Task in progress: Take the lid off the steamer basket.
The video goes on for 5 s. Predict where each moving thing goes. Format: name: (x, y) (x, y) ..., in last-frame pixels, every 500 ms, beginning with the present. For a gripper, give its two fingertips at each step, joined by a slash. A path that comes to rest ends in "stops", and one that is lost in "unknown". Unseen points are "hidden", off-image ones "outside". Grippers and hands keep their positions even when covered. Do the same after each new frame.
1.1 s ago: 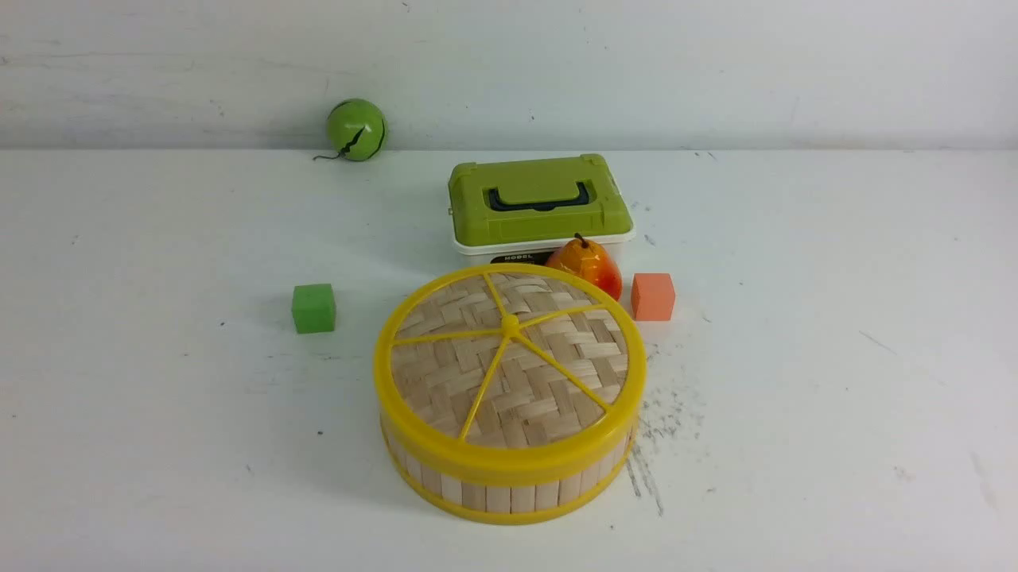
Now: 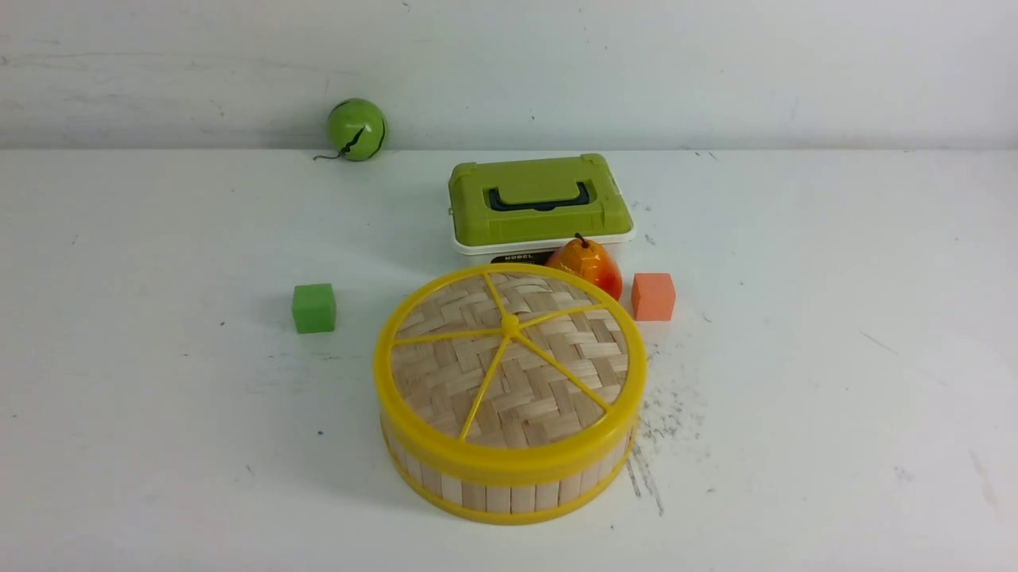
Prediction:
yellow-rimmed woven steamer lid: (511, 369) (511, 369) (511, 369) (511, 369) (511, 369) (511, 369) (511, 369) (511, 369) (511, 369) (540, 309) (628, 312)
robot's right gripper: outside outside outside outside outside outside (734, 253)/(736, 251) (506, 317)/(547, 286) (491, 331)/(522, 310) (510, 307)/(522, 299) (804, 215)/(821, 208)

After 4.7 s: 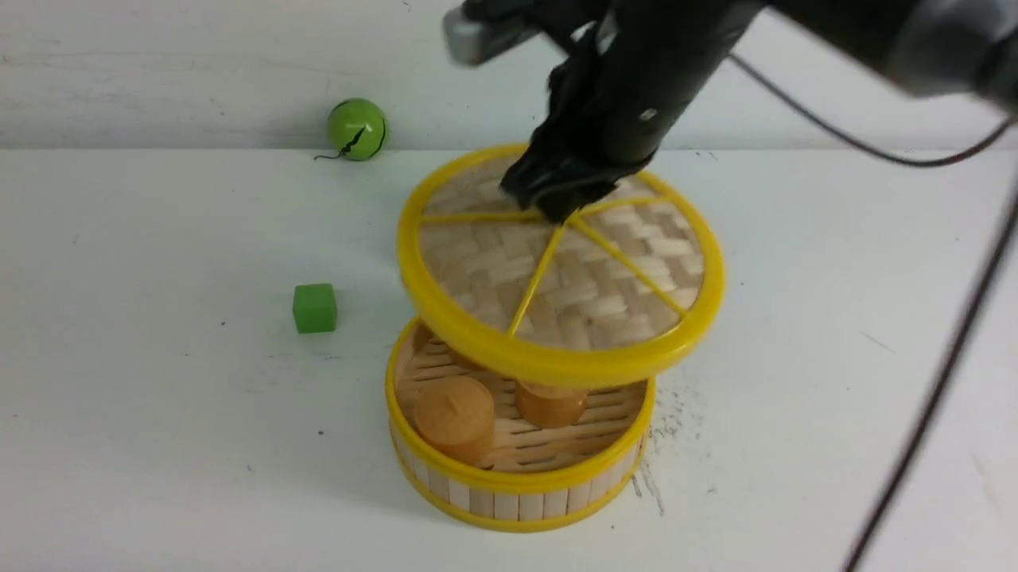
yellow-rimmed woven steamer lid: (562, 264) (672, 344) (783, 424) (805, 440) stops
robot's right gripper: (549, 206)/(563, 197) (851, 307)/(868, 301) (800, 385)/(815, 381) (827, 285)/(876, 277) outside outside outside outside outside stops

